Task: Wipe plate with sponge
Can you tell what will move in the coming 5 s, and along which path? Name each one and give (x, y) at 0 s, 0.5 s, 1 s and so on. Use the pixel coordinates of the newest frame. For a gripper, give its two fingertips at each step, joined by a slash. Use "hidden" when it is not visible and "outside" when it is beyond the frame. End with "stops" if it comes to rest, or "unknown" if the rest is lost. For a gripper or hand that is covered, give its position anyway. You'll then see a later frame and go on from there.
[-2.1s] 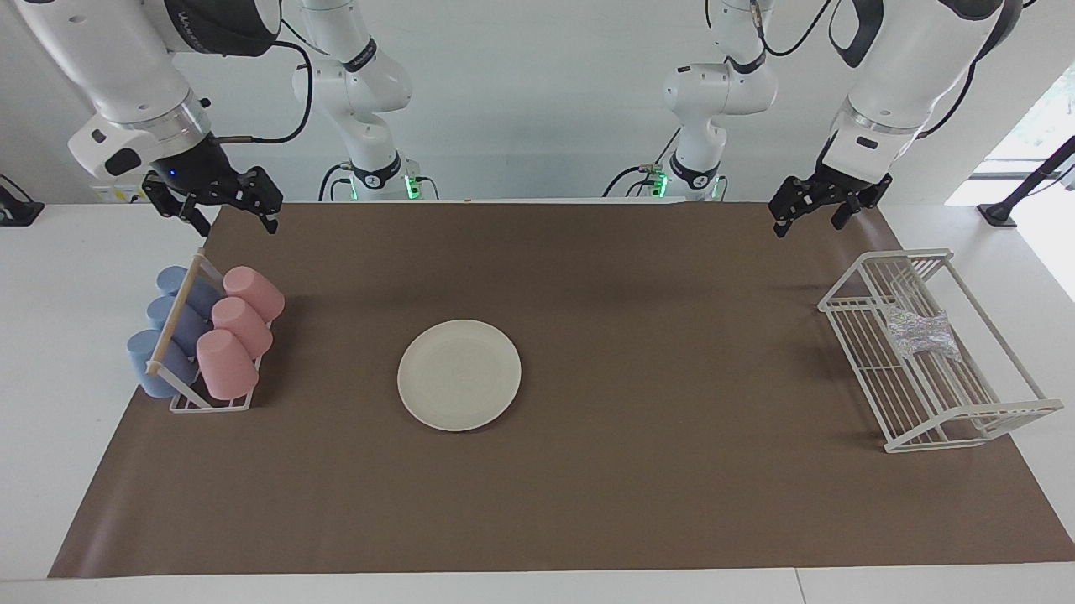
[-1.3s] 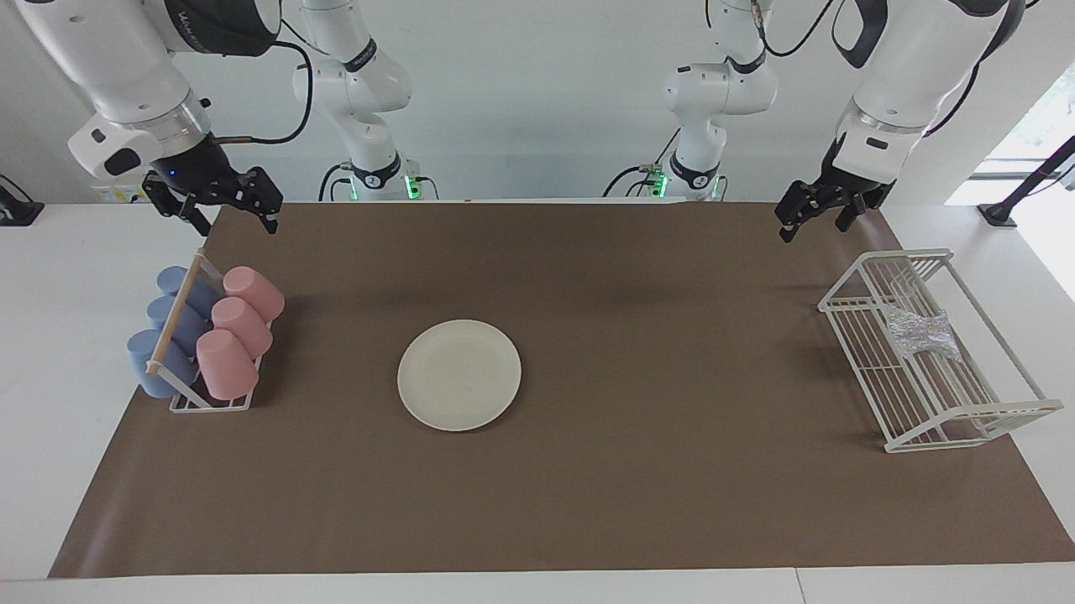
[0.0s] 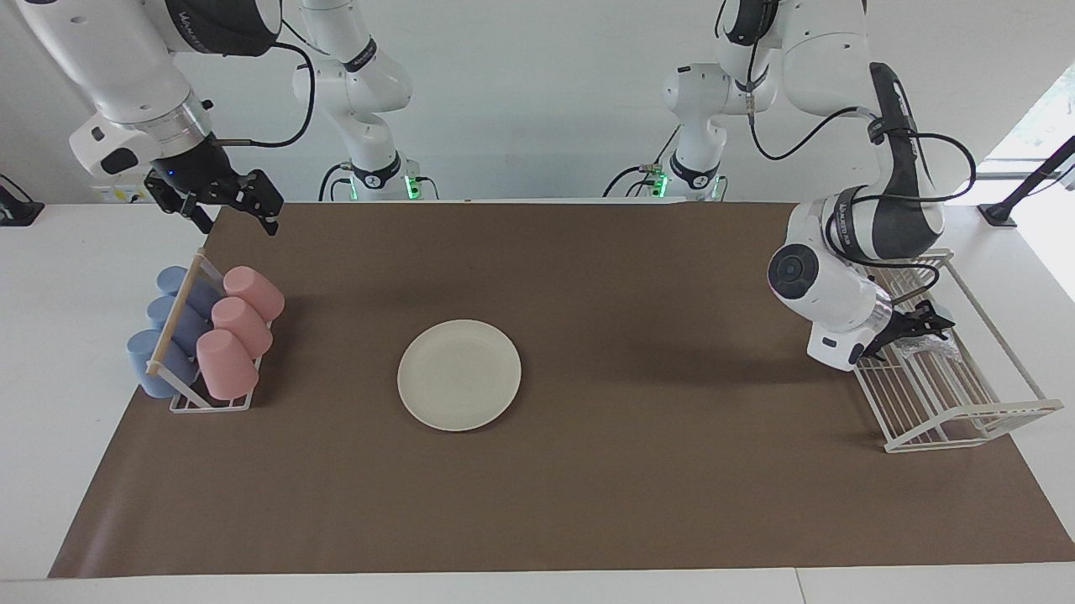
silver mesh sponge: (922, 334) (922, 334) (927, 337) (925, 336) hidden (743, 250) (665, 228) (602, 210) (571, 197) stops
robot's left gripper: (887, 354)/(944, 333) (896, 354)/(941, 337) (916, 347)/(920, 345) (913, 347)/(916, 345) (856, 302)/(859, 300) (763, 251)/(766, 251) (682, 236)/(683, 236) (618, 214)/(619, 215) (585, 202)/(585, 204) stops
robot's right gripper: (210, 229)/(272, 231) (212, 227)/(272, 231) (212, 227)/(273, 231) (214, 227)/(273, 231) (231, 219)/(275, 239) (268, 207)/(287, 243) (343, 178)/(347, 223) (422, 165)/(422, 210) (531, 162)/(526, 201) (557, 170)/(550, 205) (567, 170)/(563, 204)

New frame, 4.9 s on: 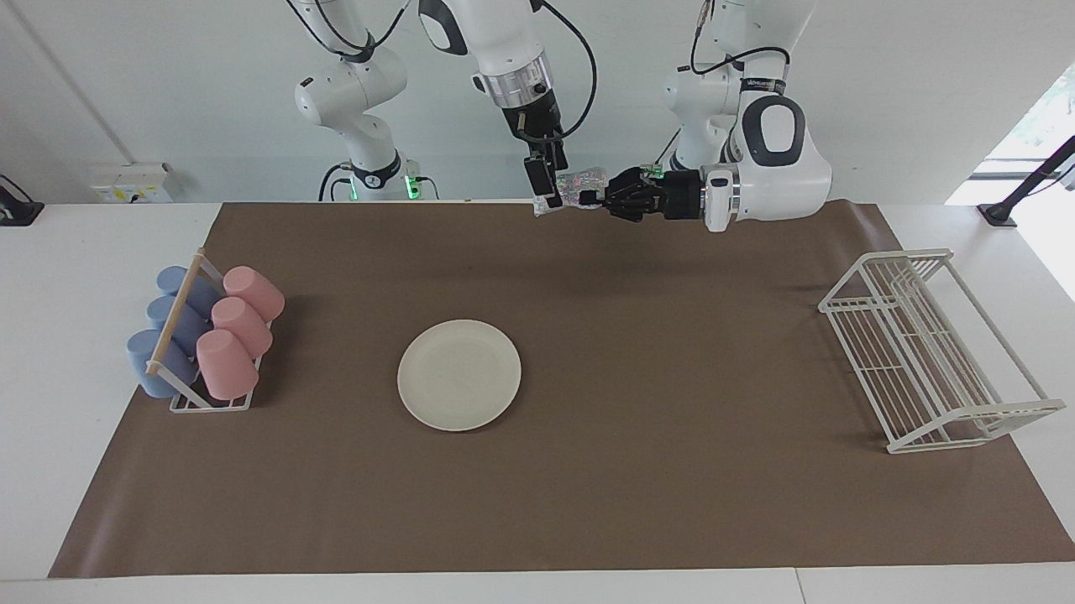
silver mesh sponge: (569, 191) (572, 190) (571, 191) (570, 193) (502, 250) (487, 326) (481, 348) (480, 355) (480, 361) (473, 366) (454, 372)
robot's left gripper: (584, 198)/(584, 200) (583, 196)/(584, 198) (583, 194)/(583, 196) (585, 184)/(588, 200) (617, 206)/(635, 231) (653, 236)/(685, 250) (701, 255)/(742, 261) (719, 259)/(764, 262) stops
robot's right gripper: (563, 171)/(557, 206) (569, 182)/(568, 200) (568, 192)/(568, 196) (567, 193)/(567, 196) (497, 251)/(498, 255) (482, 333)/(483, 337) (475, 353)/(476, 357) (431, 370)/(433, 373) (481, 362)/(483, 365) (464, 370)/(466, 373) (447, 376)/(449, 379)

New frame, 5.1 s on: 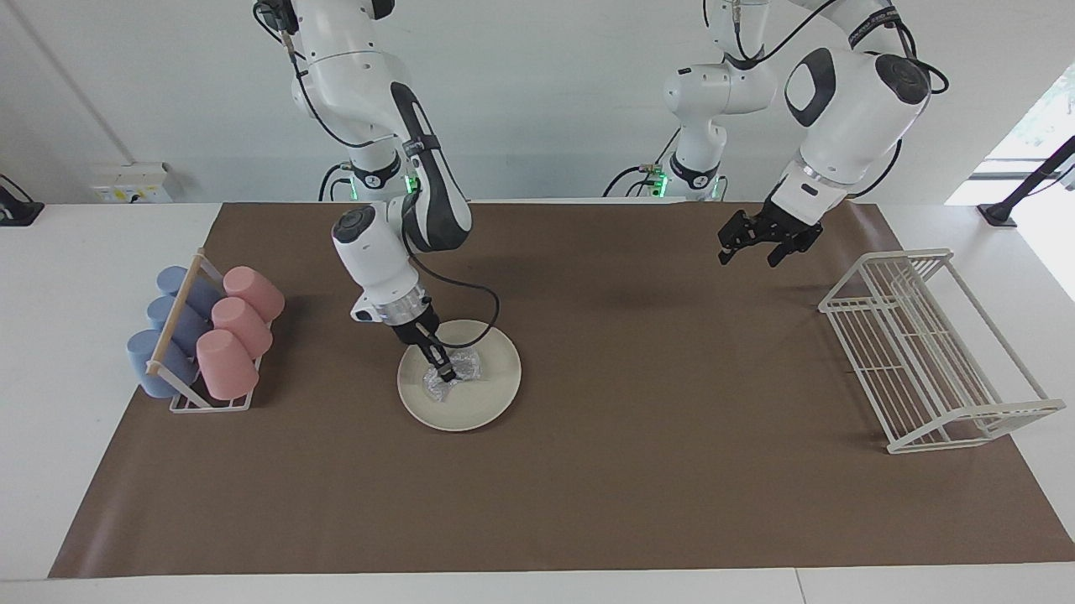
silver mesh sponge: (452, 372) (477, 365) (489, 343) (465, 267) (497, 212) (530, 209) (534, 210) (534, 210) (534, 210) (533, 210) (549, 217)
robot's left gripper: (725, 260)/(770, 262) (725, 260)/(770, 262) (725, 260)/(770, 262) (685, 243)/(717, 251) (637, 214)/(654, 228) (590, 190)/(603, 213) (571, 195)/(586, 223) (558, 192)/(571, 217) (557, 202)/(558, 203) stops
robot's right gripper: (448, 376)/(450, 379) (474, 366)/(476, 369) (484, 348)/(485, 351) (456, 273)/(457, 277) (491, 208)/(492, 212) (532, 209)/(532, 213) (530, 210)/(531, 214) (530, 210)/(531, 214) (530, 210)/(531, 214) (522, 205)/(525, 216) (426, 194)/(456, 224)

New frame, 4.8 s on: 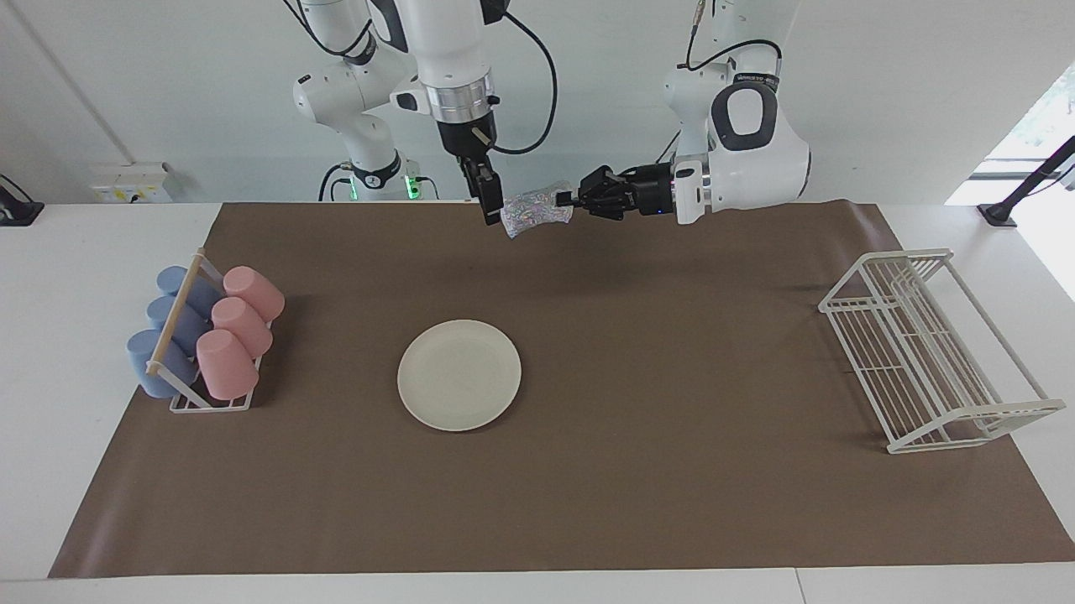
silver mesh sponge: (536, 210) (567, 227) (616, 247) (689, 263) (785, 270) (884, 285) (939, 305) (935, 321) (926, 326) stops
robot's left gripper: (560, 200)/(560, 201) (578, 214)/(579, 215) (630, 238)/(631, 239) (698, 248)/(700, 248) (787, 252)/(789, 251) (900, 248)/(902, 246) (928, 293)/(930, 292) (916, 309)/(918, 307) (909, 321)/(917, 314) (885, 338)/(928, 301) (882, 344)/(924, 304)
robot's right gripper: (479, 198)/(493, 222) (354, 207)/(396, 229) (287, 221)/(340, 230) (250, 228)/(310, 226) (227, 222)/(288, 217) (210, 219)/(270, 215) stops

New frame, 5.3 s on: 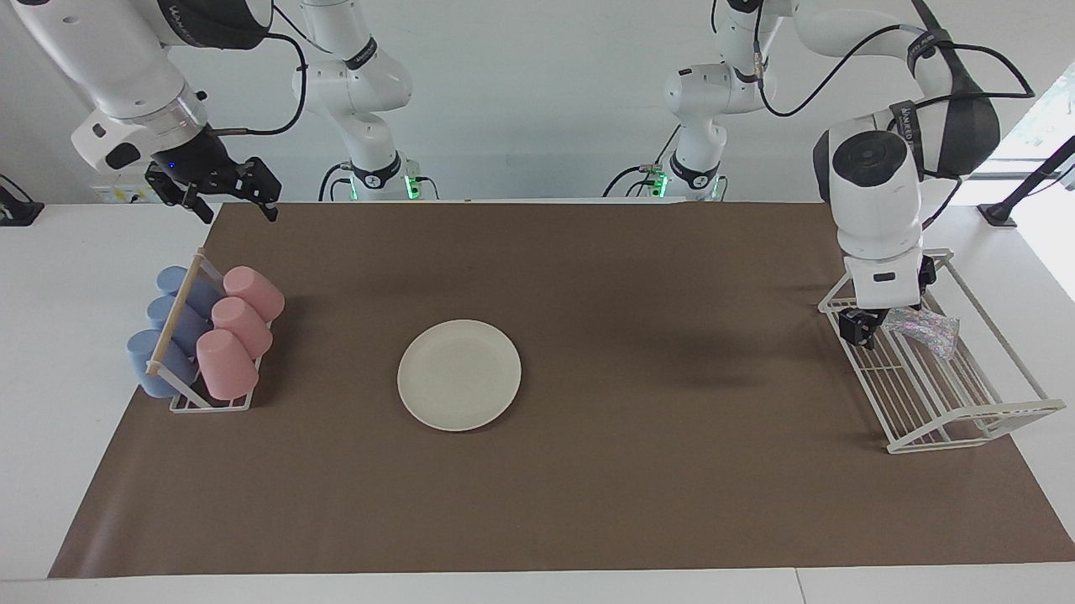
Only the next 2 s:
robot's left gripper: (872, 343)/(915, 306) (854, 307)/(899, 279) (791, 232)/(846, 223) (774, 200)/(827, 198) (762, 207)/(817, 206)

